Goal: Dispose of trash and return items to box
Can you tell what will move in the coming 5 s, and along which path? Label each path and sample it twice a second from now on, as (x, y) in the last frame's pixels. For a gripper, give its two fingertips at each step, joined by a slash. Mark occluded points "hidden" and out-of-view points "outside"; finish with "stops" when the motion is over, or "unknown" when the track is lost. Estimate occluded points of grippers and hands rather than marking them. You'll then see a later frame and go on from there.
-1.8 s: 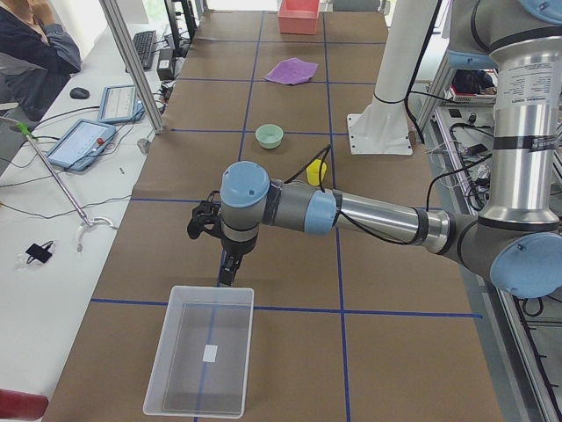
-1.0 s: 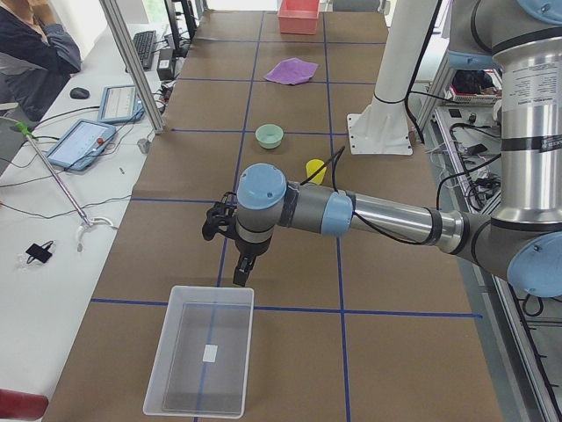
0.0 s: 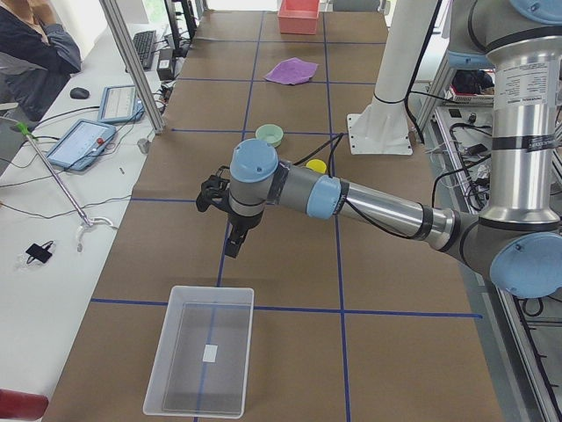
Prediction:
purple cloth: (292, 71) (292, 71) (292, 71) (292, 71) (289, 68) (285, 64) (279, 43) (282, 23) (287, 7) (295, 6) (302, 6)
robot's left gripper: (234, 254)/(247, 226) (234, 238)/(247, 211) (233, 235)/(246, 208) (231, 233)/(244, 206) (231, 233)/(244, 206) (231, 229)/(244, 202) (233, 229)/(246, 202) (235, 230)/(247, 203) (237, 234)/(249, 207) stops
robot's right gripper: outside (274, 26)/(272, 19) (282, 53)/(276, 47) (285, 68)/(278, 64) (285, 70)/(282, 69) (282, 61)/(281, 61) (278, 31)/(278, 31) (281, 8)/(281, 7) outside outside outside

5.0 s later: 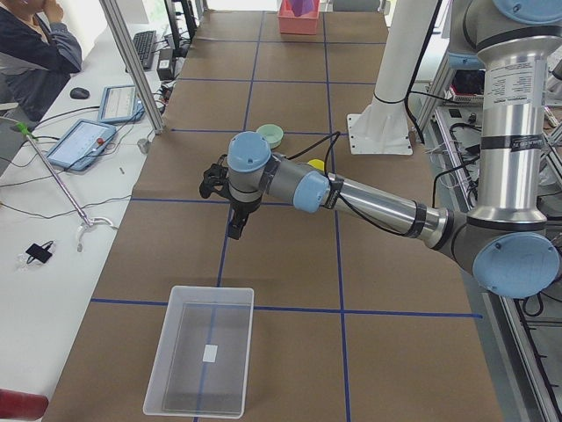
pale green bowl: (270, 136) hidden (270, 136) (270, 136) (270, 136) (270, 136) (270, 136) (264, 136) (256, 135) (233, 194) (210, 253)
robot's left gripper: (237, 235)/(249, 208) (242, 206)/(248, 181) (280, 158)/(279, 139) (297, 149)/(295, 134) (289, 151)/(286, 136) (285, 151)/(283, 137) (276, 154)/(274, 141) (274, 147)/(273, 143) (259, 146)/(259, 146) (230, 192)/(230, 192) (198, 265)/(198, 264)

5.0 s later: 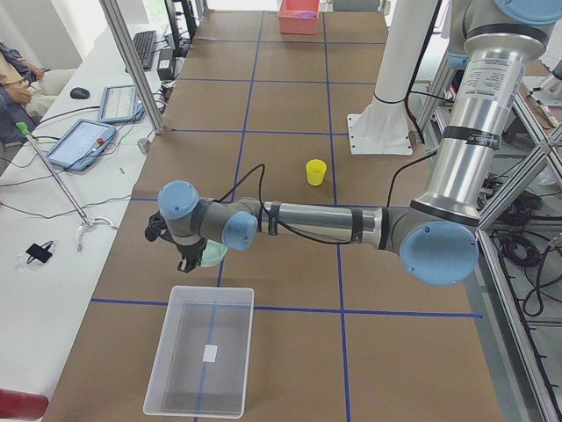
pale green bowl: (210, 251) (211, 291) (212, 328) (212, 336) (212, 344) stops
yellow cup: (316, 172) (316, 172) (316, 172) (316, 172) (316, 172) (316, 172) (316, 172) (316, 172) (316, 169) (317, 165) (296, 186)
robot's left gripper: (199, 261)/(199, 260) (197, 322)/(198, 321) (203, 344)/(203, 343) (187, 317)/(197, 292) (232, 238)/(238, 213) (286, 184)/(288, 164) (304, 177)/(305, 159) (310, 180)/(312, 164) (313, 182)/(315, 169) (315, 174)/(315, 174) (306, 170)/(307, 169)
robot's right gripper: outside (285, 3)/outside (285, 8)/(282, 2) stops

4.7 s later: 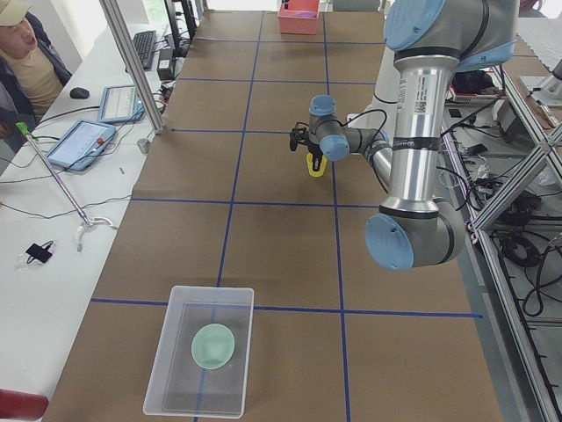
yellow cup: (317, 164) (283, 200) (249, 237) (220, 277) (210, 324) (199, 371) (199, 387) (203, 391) (206, 395) stops
robot's left gripper: (315, 171)/(315, 171) (296, 180)/(296, 179) (256, 233)/(256, 232) (208, 296)/(208, 295) (192, 363)/(192, 362) (190, 393)/(190, 392) (199, 406)/(199, 405) (204, 405)/(204, 404) (203, 406)/(203, 397) (190, 385)/(190, 371) (159, 321)/(160, 307)

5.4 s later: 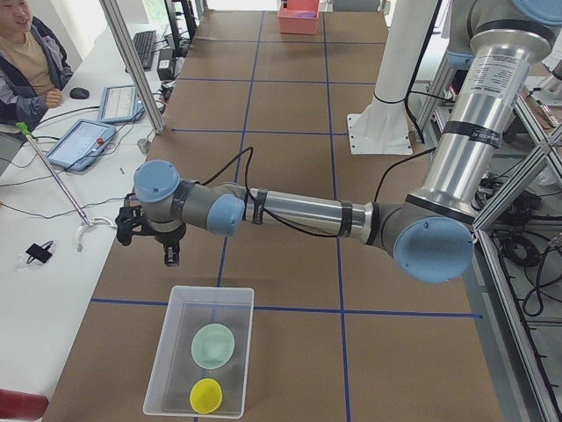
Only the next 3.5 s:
robot's left gripper: (175, 262)/(176, 244) (215, 240)/(218, 214) (247, 256)/(252, 229) (261, 277)/(268, 250) (260, 277)/(266, 248) (248, 284)/(254, 254) (242, 282)/(250, 253) (243, 284)/(251, 254)

